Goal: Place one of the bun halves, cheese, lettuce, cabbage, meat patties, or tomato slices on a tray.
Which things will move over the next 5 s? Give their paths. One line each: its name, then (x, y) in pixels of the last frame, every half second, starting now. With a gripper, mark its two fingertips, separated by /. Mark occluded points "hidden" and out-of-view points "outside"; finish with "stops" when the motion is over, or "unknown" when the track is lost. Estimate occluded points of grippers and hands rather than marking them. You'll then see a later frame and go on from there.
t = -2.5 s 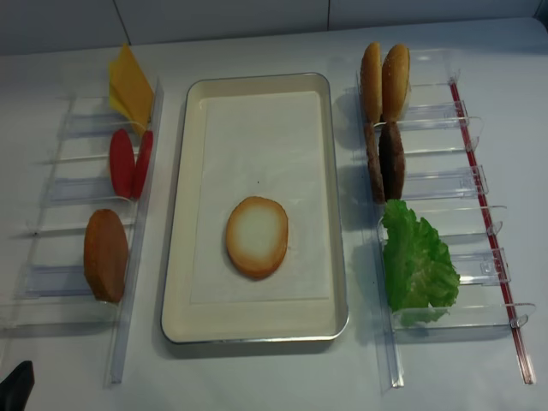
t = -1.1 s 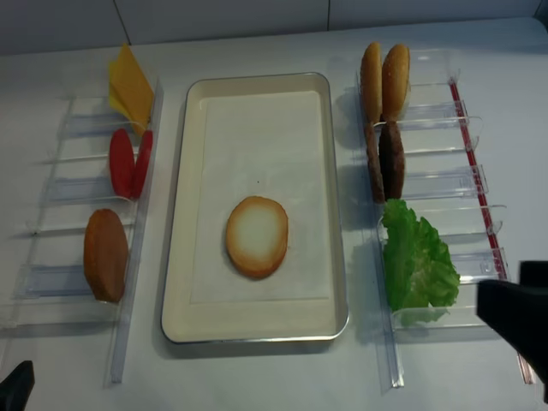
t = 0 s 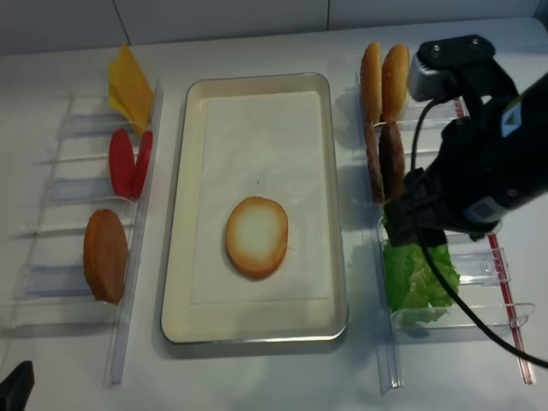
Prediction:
round green lettuce leaf: (401, 255) (401, 255) (401, 255) (400, 256) (400, 245) (341, 238) (283, 232) (237, 227) (239, 230) (241, 233) (246, 233)
right black gripper: (396, 239)/(434, 240) (390, 230)/(419, 228) (394, 226)/(420, 224) (400, 228)/(408, 226) (401, 209)/(408, 208) (339, 201)/(346, 200) (277, 193)/(284, 192) (229, 187)/(236, 186) (236, 190)/(243, 190) (244, 193)/(250, 194) (239, 201)/(250, 204)

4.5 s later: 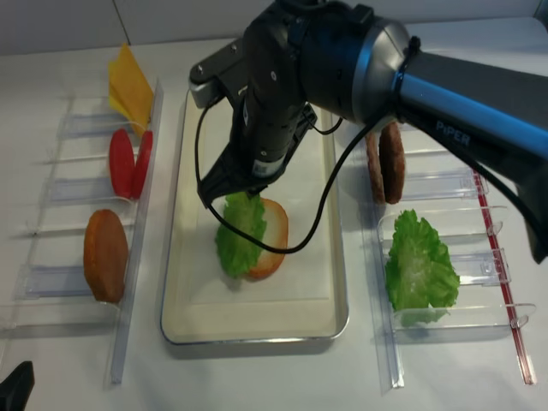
round green lettuce leaf: (241, 233) (247, 233) (253, 232) stops
right black gripper: (244, 193)/(250, 194) (239, 201)/(250, 205) (233, 209)/(251, 215) (231, 196)/(254, 202) (301, 141)/(320, 138) (423, 123)/(455, 125) (470, 206)/(494, 199) (516, 288)/(534, 273) outside outside outside

